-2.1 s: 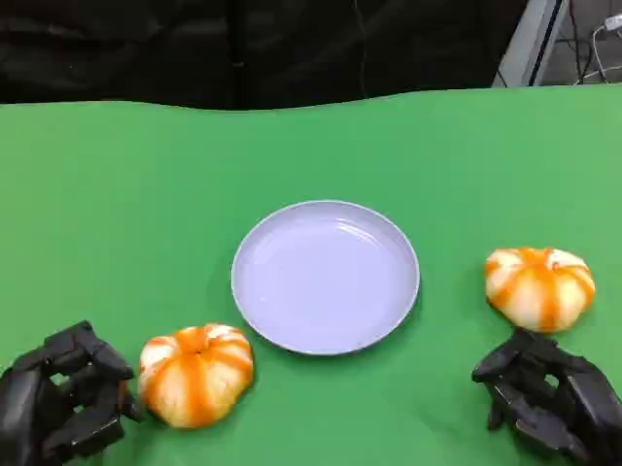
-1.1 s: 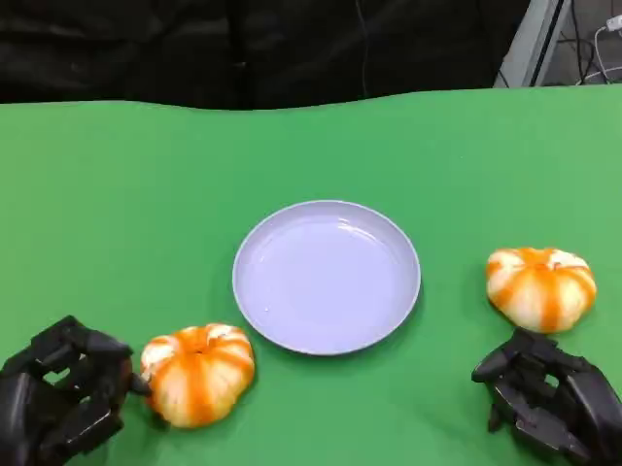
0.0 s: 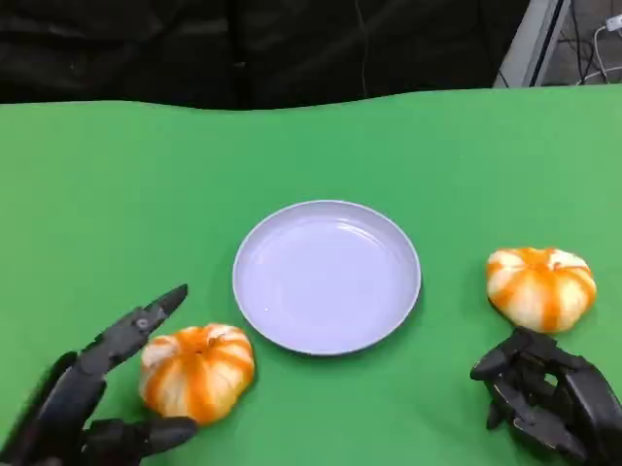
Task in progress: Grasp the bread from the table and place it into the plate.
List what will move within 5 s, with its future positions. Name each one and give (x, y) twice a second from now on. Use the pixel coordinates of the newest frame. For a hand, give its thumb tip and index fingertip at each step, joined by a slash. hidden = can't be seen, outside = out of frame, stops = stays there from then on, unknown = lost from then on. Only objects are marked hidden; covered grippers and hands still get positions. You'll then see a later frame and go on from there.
orange-striped bread bun: (197, 376) (197, 376) (195, 375) (193, 374) (193, 374) (191, 363) (190, 350) (179, 347) (174, 350) (173, 309) (201, 274)
left robot hand: (194, 426)/(185, 288) (225, 426)/(233, 318) (224, 424)/(233, 327) (219, 421)/(232, 335) (204, 414)/(232, 337) (202, 400)/(228, 333) (202, 384)/(223, 326) (201, 386)/(213, 333) (194, 393)/(211, 333) (192, 357)/(211, 296) (217, 325)/(238, 265)
right robot hand: (490, 425)/(473, 375) (488, 425)/(472, 374) (487, 425)/(471, 373) (487, 424)/(469, 373) (487, 424)/(469, 373) (486, 423)/(469, 371) (485, 421)/(467, 370) (483, 420)/(466, 369) (482, 421)/(466, 369) stops

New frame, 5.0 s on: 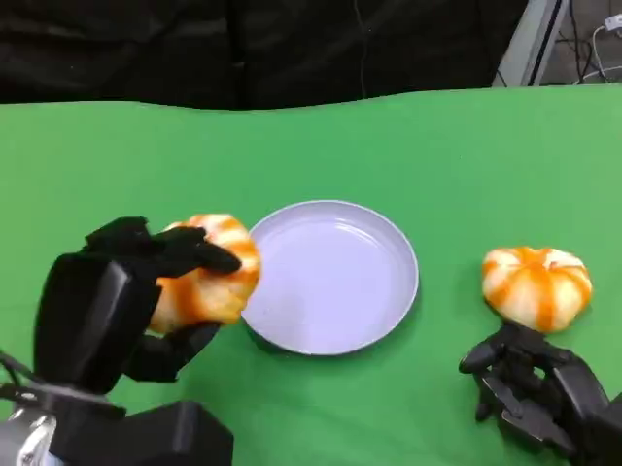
orange-striped bread bun: (201, 274) (247, 273) (283, 263) (294, 259) (308, 257) (316, 263) (322, 271) (323, 283) stops
left robot hand: (217, 325)/(238, 265) (258, 324)/(285, 265) (295, 309)/(318, 260) (306, 305)/(327, 258) (317, 302)/(341, 259) (323, 299)/(351, 256) (328, 297)/(361, 251) (339, 287)/(353, 205) (320, 266)/(330, 172) (235, 256)/(249, 160) (165, 301)/(184, 202)
right robot hand: (479, 418)/(462, 367) (477, 418)/(460, 366) (472, 415)/(455, 365) (470, 416)/(451, 366) (469, 415)/(449, 367) stops

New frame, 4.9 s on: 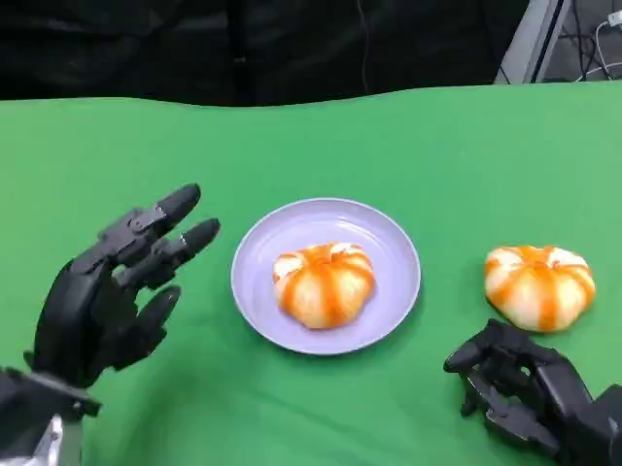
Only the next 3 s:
left robot hand: (178, 289)/(197, 189) (113, 348)/(128, 255) (109, 360)/(109, 276) (116, 357)/(116, 284) (115, 366)/(126, 299) (114, 368)/(134, 317) (114, 369)/(141, 332)

